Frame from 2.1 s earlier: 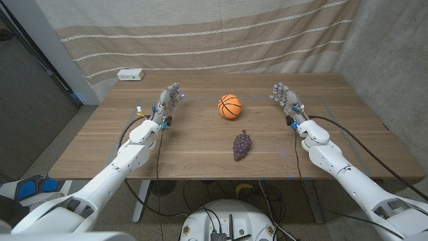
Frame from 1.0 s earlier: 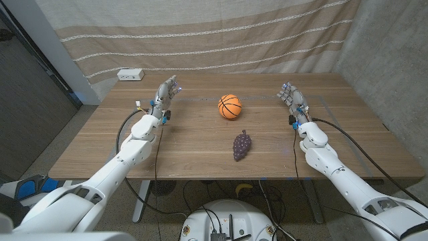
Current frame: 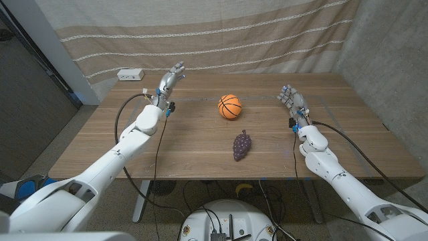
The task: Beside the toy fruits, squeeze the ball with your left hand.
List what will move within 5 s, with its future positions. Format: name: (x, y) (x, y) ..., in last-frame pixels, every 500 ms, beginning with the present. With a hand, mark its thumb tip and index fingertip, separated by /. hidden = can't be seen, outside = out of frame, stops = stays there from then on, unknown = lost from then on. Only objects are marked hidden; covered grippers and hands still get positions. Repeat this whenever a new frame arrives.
left hand: (183, 68)/(183, 62) (190, 64)/(189, 57) (199, 62)/(197, 54) (207, 61)/(207, 52) (216, 63)/(216, 52) (222, 66)/(224, 55) (227, 69)/(229, 59) (232, 74)/(234, 62) (236, 84)/(236, 65) (238, 91)/(238, 69) (239, 95)/(240, 74)
right hand: (284, 88)/(288, 86) (284, 89)/(288, 86) (284, 90)/(288, 87) (284, 91)/(288, 87) (284, 92)/(289, 89) (285, 93)/(290, 90) (287, 95)/(292, 91) (288, 96)/(293, 92) stops

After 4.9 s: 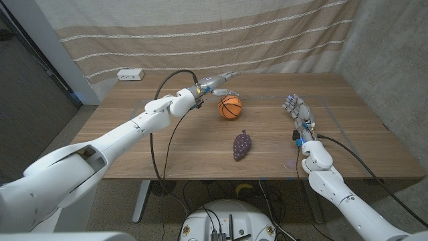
left hand: (239, 94)/(239, 73) (240, 100)/(241, 79) (239, 104)/(241, 83) (239, 105)/(241, 85) (237, 107)/(240, 88) (236, 110)/(239, 91) (235, 113)/(238, 95) (234, 115)/(237, 98) (233, 117)/(237, 98) stops

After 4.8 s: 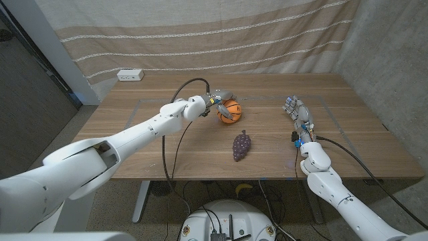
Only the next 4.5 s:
small orange basketball: (229, 112) (227, 111) (225, 101) (224, 92) (221, 88) (218, 83) (215, 79) (211, 76) (207, 76) (204, 76)
left hand: (231, 118)/(236, 98) (229, 117)/(234, 98) (229, 107)/(231, 87) (227, 97)/(227, 76) (225, 92)/(223, 72) (222, 86)/(218, 68) (219, 81)/(212, 65) (215, 78)/(206, 63) (210, 75)/(199, 64) (206, 73)/(194, 67)
right hand: (289, 99)/(294, 96) (288, 99)/(294, 96) (287, 98)/(293, 95) (286, 97)/(292, 94) (286, 96)/(291, 92) (284, 95)/(290, 91) (283, 94)/(288, 90) stops

